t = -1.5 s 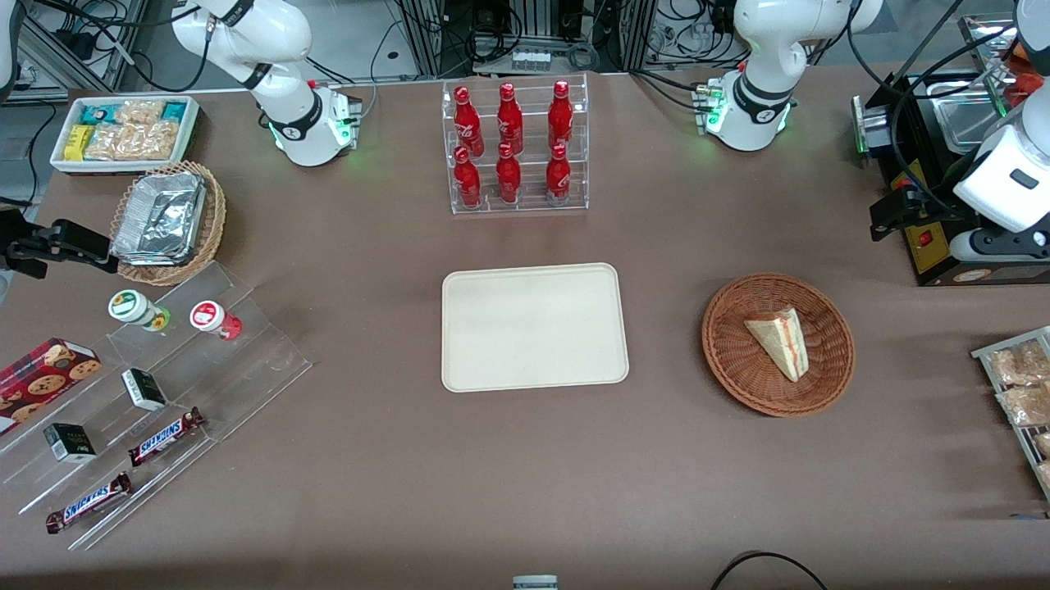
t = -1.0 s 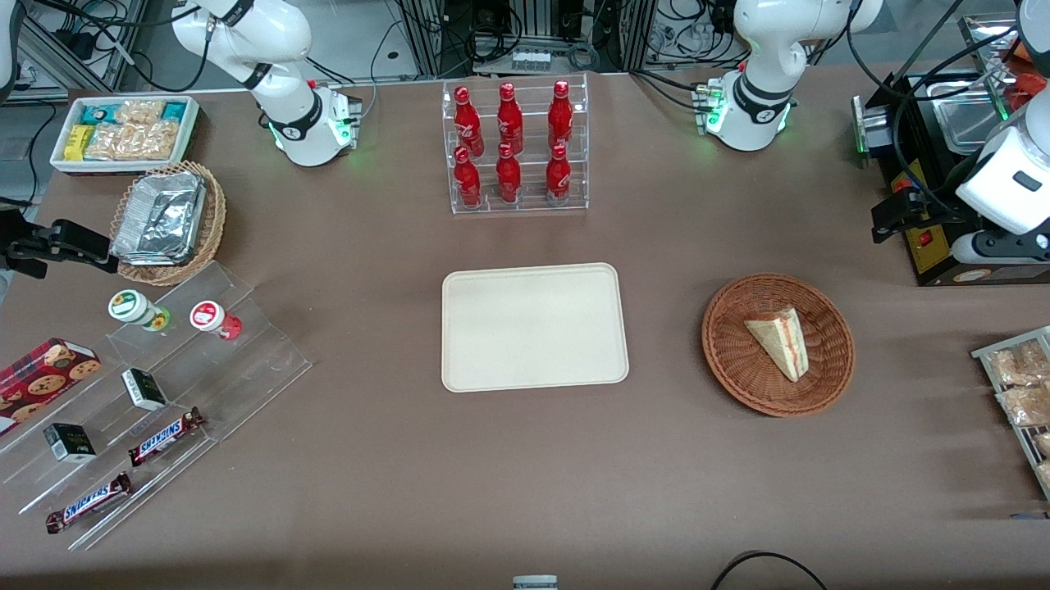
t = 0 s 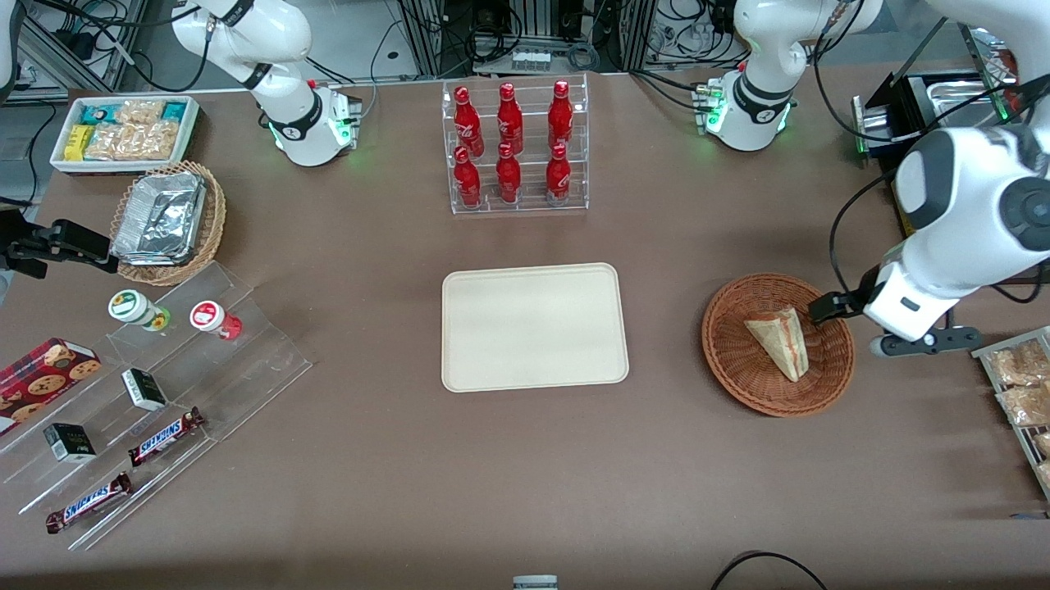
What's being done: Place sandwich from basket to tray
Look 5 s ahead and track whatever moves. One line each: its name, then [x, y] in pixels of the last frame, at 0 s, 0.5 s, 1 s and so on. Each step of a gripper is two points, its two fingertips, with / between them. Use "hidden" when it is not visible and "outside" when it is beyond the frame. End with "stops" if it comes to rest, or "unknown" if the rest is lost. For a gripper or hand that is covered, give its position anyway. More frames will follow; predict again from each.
triangular sandwich: [779, 341] [779, 341] [779, 341] [779, 341] [779, 341] [779, 342] [779, 345] [798, 342] [762, 340] [685, 327] [609, 319]
gripper: [815, 321]/[868, 314] [794, 328]/[841, 316] [780, 333]/[822, 319] [775, 335]/[816, 321] [770, 339]/[810, 325] [769, 340]/[800, 328] [778, 336]/[787, 333] [801, 335]/[808, 333] [781, 329]/[789, 328] [682, 311]/[690, 309] [602, 294]/[610, 294]

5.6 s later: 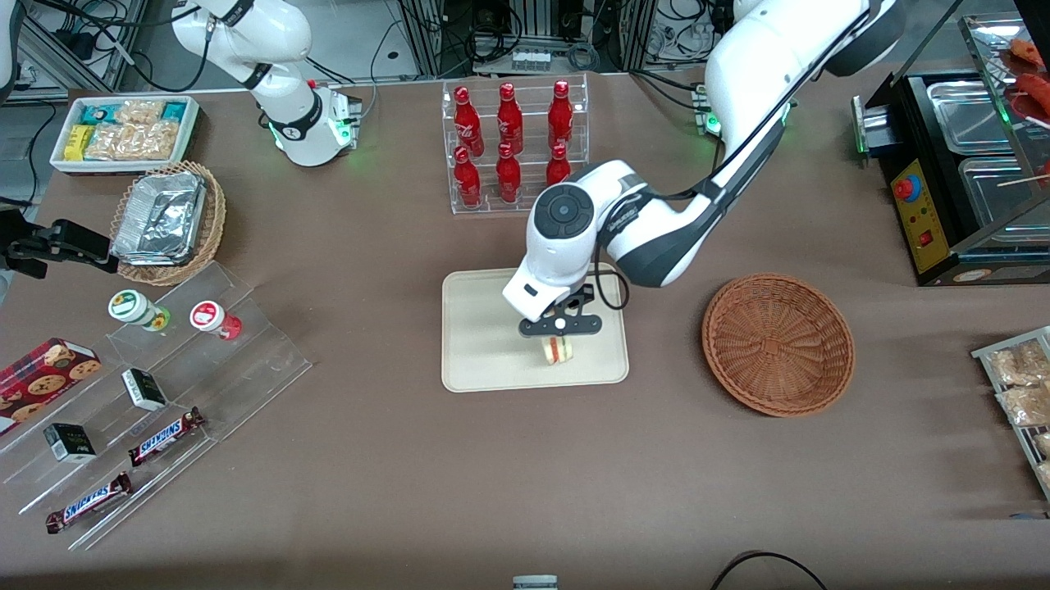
gripper: [549, 312]/[556, 312] [535, 316]/[542, 316] [534, 314]/[541, 314] [517, 315]/[554, 317] [533, 322]/[583, 320] [611, 308]/[668, 298] [680, 301]/[739, 285] [749, 280]/[812, 267] [831, 243]/[900, 236] [868, 241]/[936, 237] [880, 232]/[948, 229]

